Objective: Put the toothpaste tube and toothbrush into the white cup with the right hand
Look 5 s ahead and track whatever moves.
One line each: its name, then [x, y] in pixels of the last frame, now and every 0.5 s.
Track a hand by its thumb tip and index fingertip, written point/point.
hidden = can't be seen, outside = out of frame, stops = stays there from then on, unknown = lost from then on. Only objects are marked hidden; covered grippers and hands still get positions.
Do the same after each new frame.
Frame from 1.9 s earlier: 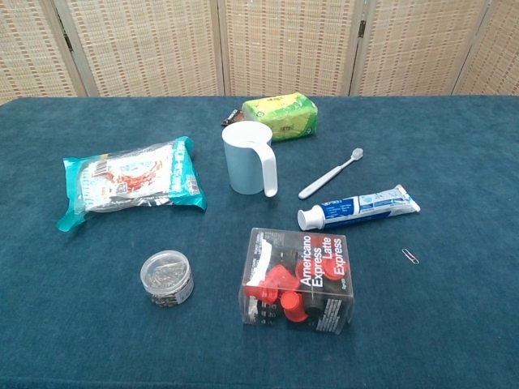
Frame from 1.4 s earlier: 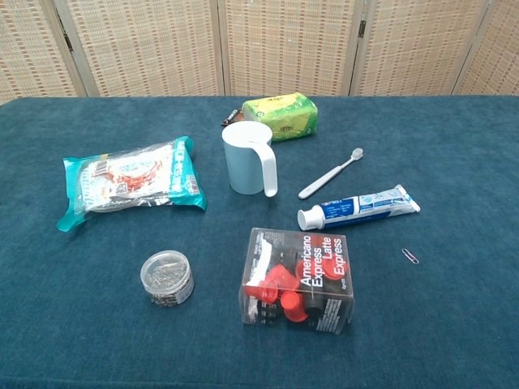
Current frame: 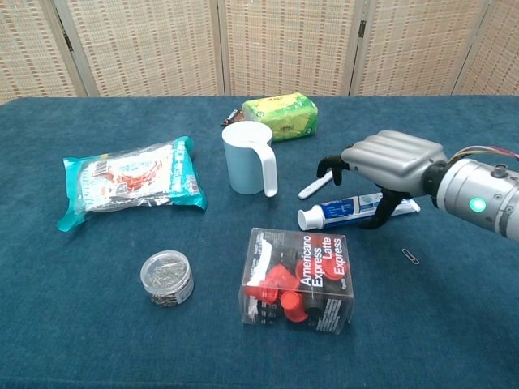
blue and white toothpaste tube: [358, 208] [358, 208] [353, 206] [338, 194] [332, 177] [363, 183] [394, 204] [399, 217] [399, 218] [392, 210] [368, 175]
silver and black robot hand: [360, 225]/[320, 176] [349, 229]/[317, 191] [338, 221]/[315, 192] [326, 201]/[312, 169] [335, 177]/[325, 137] [383, 176]/[370, 144] [432, 189]/[412, 146] [434, 205]/[410, 155] [403, 228]/[383, 194] [380, 221]/[368, 196] [359, 181]/[355, 154]

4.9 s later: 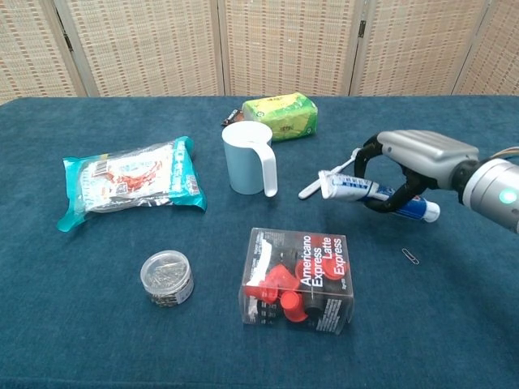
blue and white toothpaste tube: [379, 195] [327, 95] [283, 37] [261, 58] [251, 98] [250, 122] [247, 130] stops
silver and black robot hand: [366, 202]/[359, 178] [331, 92]/[334, 61] [288, 20]/[289, 2] [261, 47]/[263, 21] [250, 86]/[253, 60] [249, 112]/[249, 82] [263, 101]/[256, 54] [323, 74]/[310, 30] [350, 138]/[330, 122] [328, 171]/[308, 162] [325, 186]/[304, 178]

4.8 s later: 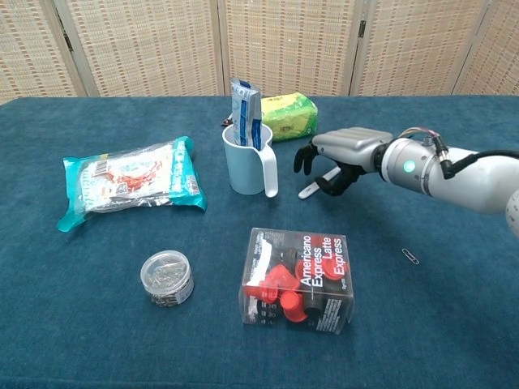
white toothbrush: [331, 174] [334, 175] [339, 176] [341, 177] [339, 178] [337, 183] stops
silver and black robot hand: [316, 179]/[297, 171] [338, 190]/[316, 182] [383, 179]/[360, 170] [369, 172]/[347, 163] [337, 176]/[318, 167] [336, 180]/[315, 167] [338, 181]/[323, 168] [337, 186]/[327, 176] [335, 191]/[326, 180] [334, 192]/[327, 185] [335, 190]/[331, 185]

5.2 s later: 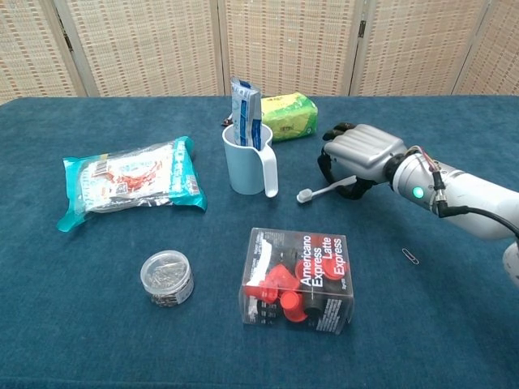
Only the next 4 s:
white toothbrush: [341, 183] [341, 169] [334, 112] [302, 69] [261, 69] [251, 88] [234, 132] stops
silver and black robot hand: [337, 189]/[333, 184] [335, 173]/[331, 167] [334, 115]/[331, 107] [302, 65]/[298, 63] [261, 64]/[257, 66] [254, 83]/[251, 79] [268, 78]/[258, 66] [364, 65]/[349, 58] outside

